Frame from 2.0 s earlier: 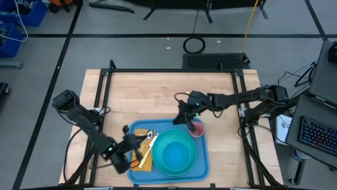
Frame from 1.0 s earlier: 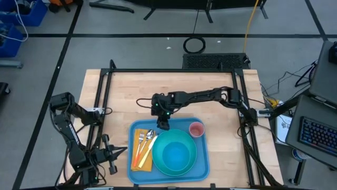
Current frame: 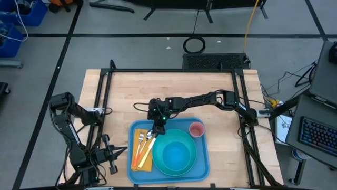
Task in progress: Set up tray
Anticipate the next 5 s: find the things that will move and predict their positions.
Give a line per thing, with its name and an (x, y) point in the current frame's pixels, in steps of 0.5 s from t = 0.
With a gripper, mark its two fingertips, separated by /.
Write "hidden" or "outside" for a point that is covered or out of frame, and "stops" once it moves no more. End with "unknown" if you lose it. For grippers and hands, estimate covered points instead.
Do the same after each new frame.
robot's right gripper: (152, 133)/(153, 130) (152, 133)/(153, 130) (152, 132)/(152, 129) (151, 134)/(151, 131) (151, 131)/(152, 128) (151, 135)/(151, 131) (152, 133)/(152, 130) (155, 134)/(155, 131) (155, 134)/(155, 131) (159, 136)/(159, 133) (160, 137)/(160, 134)

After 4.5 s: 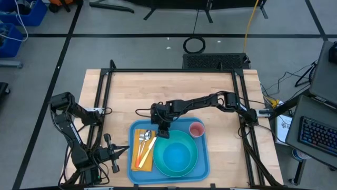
robot's right gripper: (159, 136)/(159, 133) (160, 137)/(160, 134) (160, 139)/(160, 136) (157, 138)/(157, 135) (158, 142)/(159, 139) (157, 141)/(157, 138) (155, 139)/(155, 136) (154, 138)/(154, 136) (153, 139)/(153, 137) (152, 139)/(152, 136) (153, 131)/(153, 127)

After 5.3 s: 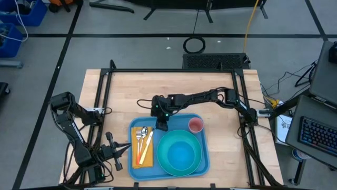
robot's right gripper: (156, 129)/(156, 126) (156, 130)/(156, 128) (154, 131)/(154, 128) (154, 130)/(153, 127) (155, 132)/(154, 129) (154, 131)/(154, 131) (149, 131)/(149, 131) (153, 140)/(153, 140) (151, 142)/(151, 142) stops

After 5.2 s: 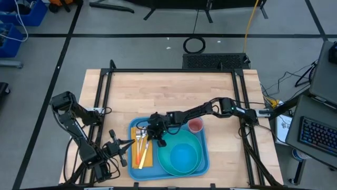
robot's left gripper: (135, 140)/(135, 141) (135, 140)/(135, 141) (135, 140)/(135, 141) (135, 140)/(135, 141) (135, 140)/(135, 141) (135, 140)/(135, 141) (135, 140)/(135, 141) (141, 148)/(141, 149) (143, 166)/(143, 166) (140, 166)/(140, 171) (138, 168)/(138, 173)
robot's right gripper: (148, 140)/(148, 140) (147, 141)/(147, 141) (151, 142)/(151, 142) (151, 143)/(151, 143) (151, 143)/(151, 143) (149, 140)/(149, 140) (147, 137)/(147, 137) (152, 150)/(152, 150) (170, 147)/(170, 147) (181, 138)/(181, 138) (181, 135)/(181, 135)

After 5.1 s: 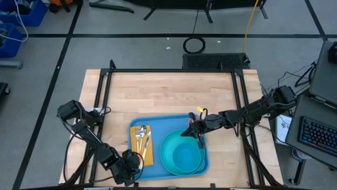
robot's left gripper: (137, 168)/(138, 173) (139, 174)/(139, 175) (139, 173)/(139, 174) (140, 171)/(140, 171) (143, 170)/(143, 171) (145, 172)/(145, 172) (146, 162)/(146, 162) (148, 154)/(152, 156) (143, 152)/(147, 154) stops

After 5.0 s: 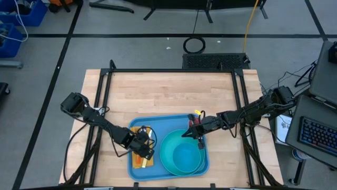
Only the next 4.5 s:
knife with pale yellow handle: (147, 149) (148, 148) (153, 146) (154, 146) (153, 146) (152, 145) (150, 142) stops
robot's left gripper: (143, 152)/(148, 154) (147, 151)/(147, 152) (150, 147)/(150, 147) (151, 148)/(151, 148) (152, 149)/(152, 149) (155, 151)/(155, 151) (154, 144)/(155, 144) (155, 143)/(155, 143) (147, 143)/(150, 146) (146, 143)/(150, 147)

